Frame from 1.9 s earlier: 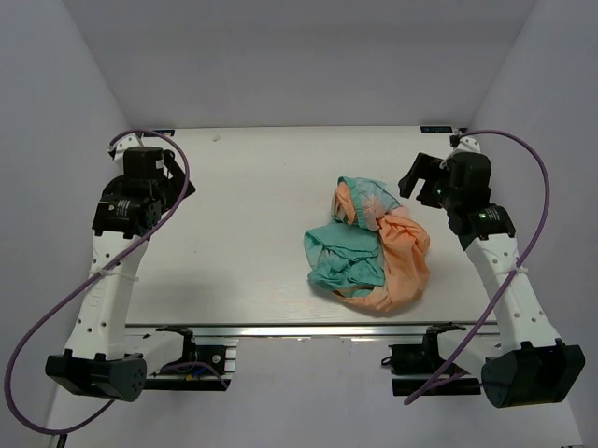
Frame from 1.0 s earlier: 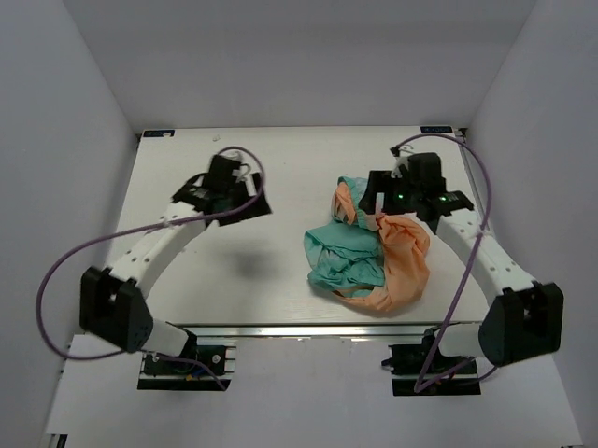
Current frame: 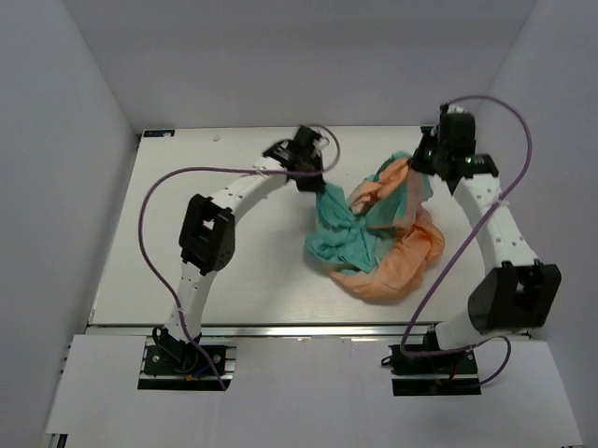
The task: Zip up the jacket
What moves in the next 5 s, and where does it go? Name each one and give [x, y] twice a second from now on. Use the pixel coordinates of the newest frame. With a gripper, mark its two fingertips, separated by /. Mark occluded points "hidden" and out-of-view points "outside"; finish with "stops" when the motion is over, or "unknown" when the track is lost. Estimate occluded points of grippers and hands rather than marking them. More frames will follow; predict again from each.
orange and teal jacket: [379, 231] [353, 63] [324, 181] [316, 209] [316, 209] [316, 209] [319, 201] [322, 155] [324, 191] [316, 132] [316, 125]
robot's left gripper: [320, 189]/[320, 189] [177, 83]/[177, 83] [174, 215]/[188, 204] [193, 235]/[218, 216] [227, 262]/[254, 252] [233, 257]/[255, 249] [254, 218]/[254, 218] [178, 77]/[178, 77] [213, 77]/[213, 77] [220, 51]/[220, 51] [178, 66]/[178, 66]
robot's right gripper: [411, 162]/[411, 162] [463, 96]/[463, 96] [427, 204]/[451, 219] [386, 210]/[415, 215] [426, 225]/[452, 240] [411, 225]/[433, 239] [420, 207]/[420, 207] [497, 103]/[497, 103] [461, 101]/[461, 101] [444, 15]/[444, 15] [444, 83]/[444, 83]

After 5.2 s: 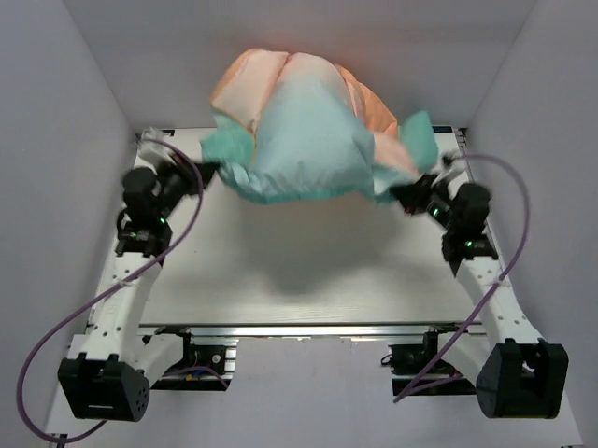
orange and teal jacket: [317, 133] [334, 214] [332, 217] [327, 225] [321, 222] [315, 221] stops
robot's left gripper: [218, 163]/[218, 163] [231, 263]/[231, 263] [209, 272]/[209, 272] [189, 295]/[206, 273] [191, 252]/[212, 229] [206, 251]/[230, 232] [272, 242]/[299, 237] [278, 246]/[304, 243] [274, 242]/[301, 244] [341, 259]/[364, 282] [354, 302]/[373, 324]
robot's right gripper: [392, 187]/[392, 187] [388, 270]/[388, 270] [414, 274]/[414, 274] [421, 282]/[422, 282] [345, 287]/[347, 286] [339, 277]/[366, 269] [388, 201]/[408, 207] [399, 189]/[399, 189] [401, 182]/[411, 184] [398, 199]/[412, 204] [396, 206]/[408, 211]

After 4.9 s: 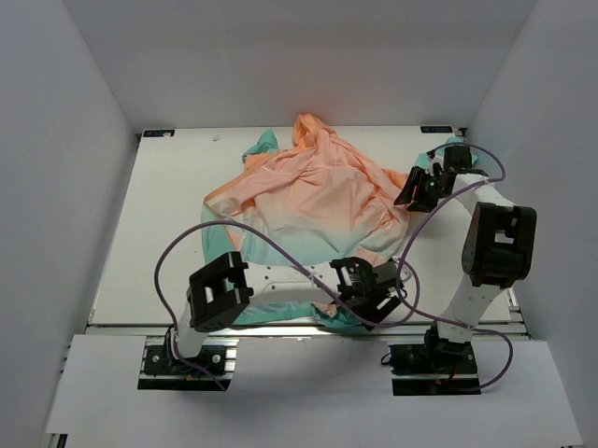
orange and teal jacket: [315, 221] [315, 221] [317, 220] [317, 220] [317, 222] [317, 222] [320, 220] [325, 216] stops
robot's left gripper: [351, 298]/[371, 321] [358, 301]/[358, 301] [359, 276]/[359, 276] [322, 291]/[322, 291] [278, 306]/[303, 306] [271, 257]/[300, 252] [276, 250]/[302, 244] [301, 218]/[326, 215] [319, 232]/[347, 238] [349, 306]/[370, 323] [347, 309]/[352, 313]
robot's right gripper: [395, 203]/[408, 208] [402, 207]/[402, 207] [414, 185]/[414, 185] [365, 151]/[365, 151] [301, 183]/[324, 178] [364, 194]/[390, 198] [377, 199]/[398, 210] [402, 172]/[423, 181] [394, 166]/[413, 175] [387, 191]/[405, 202] [381, 191]/[395, 202]

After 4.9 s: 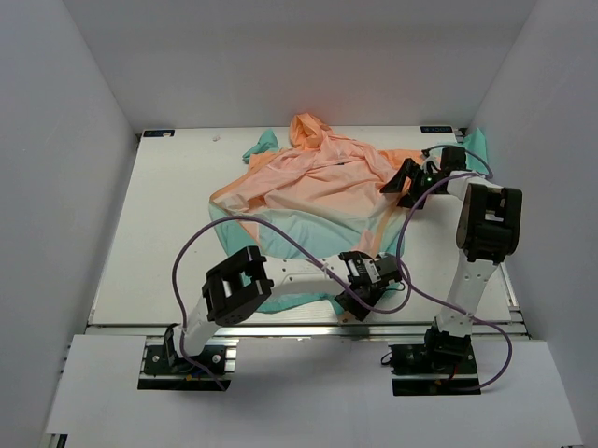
robot's left gripper: [347, 308]/[358, 316] [343, 304]/[343, 304] [326, 300]/[326, 300] [308, 316]/[308, 316] [308, 292]/[308, 292] [304, 291]/[304, 291] [298, 298]/[298, 298] [268, 315]/[288, 307] [268, 269]/[295, 263] [233, 244]/[261, 234] [212, 217]/[235, 209]
robot's right gripper: [381, 191]/[395, 203] [390, 186]/[393, 189] [351, 170]/[351, 170] [308, 187]/[330, 185] [346, 219]/[372, 218] [359, 293]/[383, 297] [402, 274]/[402, 274] [412, 267]/[439, 280] [363, 261]/[388, 258] [316, 280]/[338, 269] [289, 274]/[311, 265]

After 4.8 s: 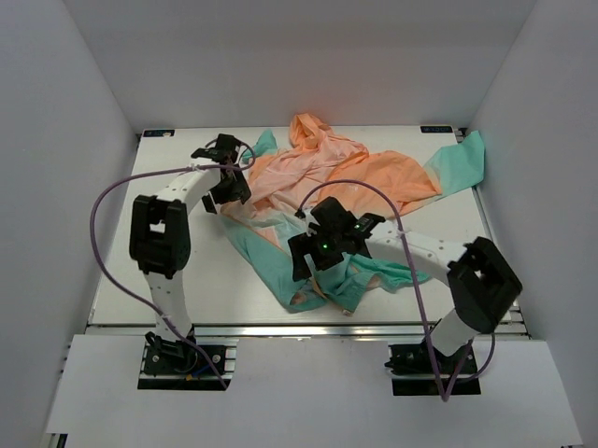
robot's left gripper: [216, 212]/[240, 203] [213, 212]/[229, 207] [208, 219]/[234, 211] [202, 206]/[226, 198] [211, 219]/[223, 216] [226, 196]/[226, 196] [333, 208]/[343, 209] [274, 217]/[305, 216] [274, 271]/[300, 274] [271, 293]/[287, 296] [273, 287]/[273, 287]
robot's right gripper: [294, 278]/[316, 268] [283, 268]/[305, 258] [293, 264]/[315, 252] [299, 258]/[323, 248] [304, 259]/[328, 249] [327, 264]/[353, 259] [359, 264]/[386, 264] [346, 272]/[369, 267] [330, 270]/[351, 265] [325, 273]/[347, 271] [323, 269]/[345, 268]

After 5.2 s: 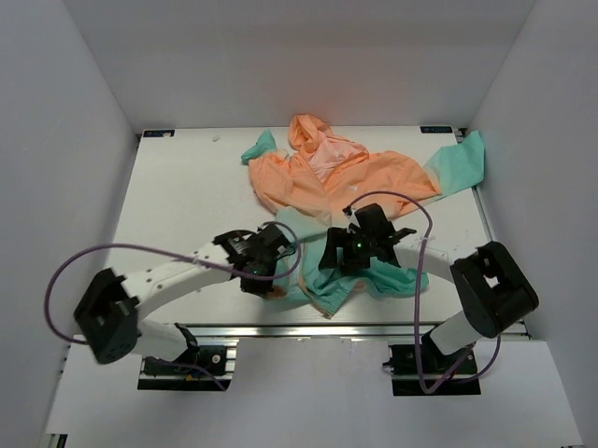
orange and teal jacket: [346, 215] [339, 221] [338, 222] [338, 222] [343, 203] [347, 189] stops
robot's left gripper: [264, 295]/[264, 295] [255, 343]/[256, 343] [267, 278]/[300, 276] [265, 209]/[292, 205] [266, 188]/[291, 184] [270, 164]/[291, 156] [270, 207]/[300, 204] [265, 253]/[290, 250] [271, 254]/[298, 251] [300, 234]/[316, 233] [318, 232]/[318, 232]
robot's right gripper: [320, 266]/[341, 266] [310, 248]/[332, 254] [338, 242]/[365, 244] [340, 211]/[366, 213] [352, 194]/[377, 197] [359, 173]/[383, 176] [368, 211]/[395, 213] [371, 234]/[398, 238] [346, 253]/[372, 250] [350, 252]/[376, 250] [346, 258]/[371, 254]

